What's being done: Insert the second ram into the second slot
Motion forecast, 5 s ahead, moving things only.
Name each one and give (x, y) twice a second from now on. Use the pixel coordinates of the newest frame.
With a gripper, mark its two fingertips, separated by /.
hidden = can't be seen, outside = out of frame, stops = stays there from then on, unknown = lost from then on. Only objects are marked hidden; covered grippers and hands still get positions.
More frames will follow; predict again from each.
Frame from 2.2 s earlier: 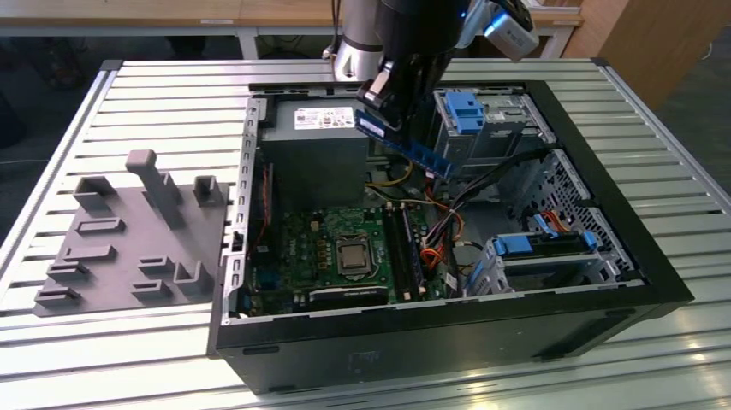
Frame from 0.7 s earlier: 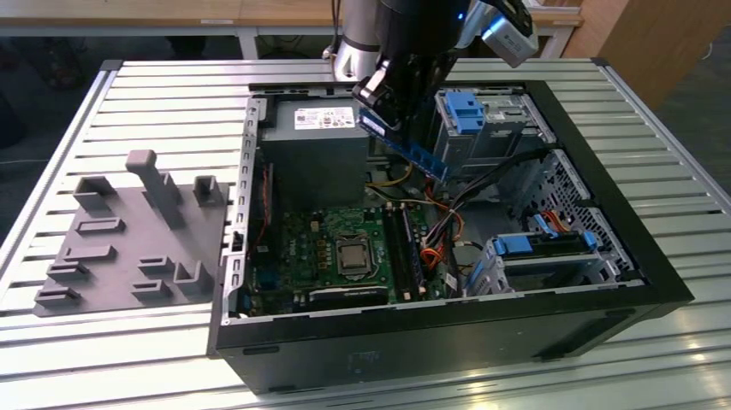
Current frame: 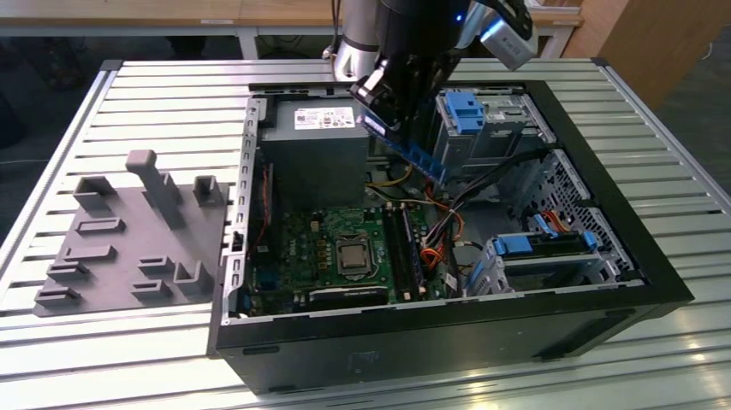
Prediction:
blue RAM stick: (401, 146) (401, 147) (401, 150) (401, 154) (401, 157) (402, 159) (402, 161) (402, 164) (403, 169) (403, 174) (403, 178)
robot gripper: (393, 141)/(399, 137) (393, 143)/(399, 138) (393, 145)/(400, 141) (394, 148)/(401, 145) (395, 150)/(402, 147) (395, 152)/(403, 149) (395, 153)/(403, 151) (396, 157)/(404, 155) (397, 161)/(405, 160) (397, 165)/(405, 164) (397, 169)/(405, 168)

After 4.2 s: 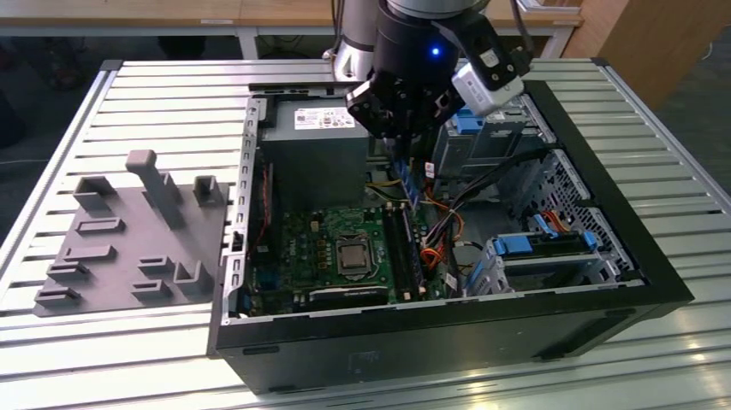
blue RAM stick: (403, 171) (403, 175) (402, 180) (402, 184) (402, 186) (401, 188) (401, 189) stops
robot gripper: (397, 163)/(405, 162) (397, 167)/(405, 166) (397, 170)/(405, 169) (396, 174)/(404, 173) (396, 176)/(404, 174) (396, 177)/(404, 176) (396, 178)/(404, 177) stops

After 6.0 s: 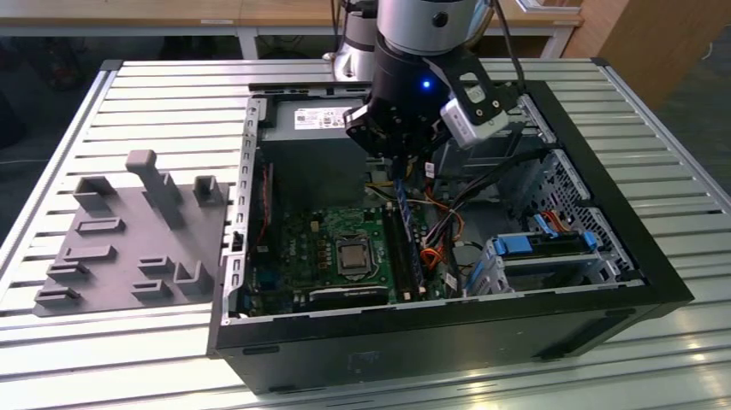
blue RAM stick: (401, 196) (401, 200) (400, 202) (400, 204) (400, 205) (400, 206) stops
robot gripper: (395, 184)/(403, 183) (394, 188)/(402, 187) (394, 190)/(402, 189) (394, 192)/(402, 191) (394, 193)/(402, 192) (394, 194)/(402, 193) stops

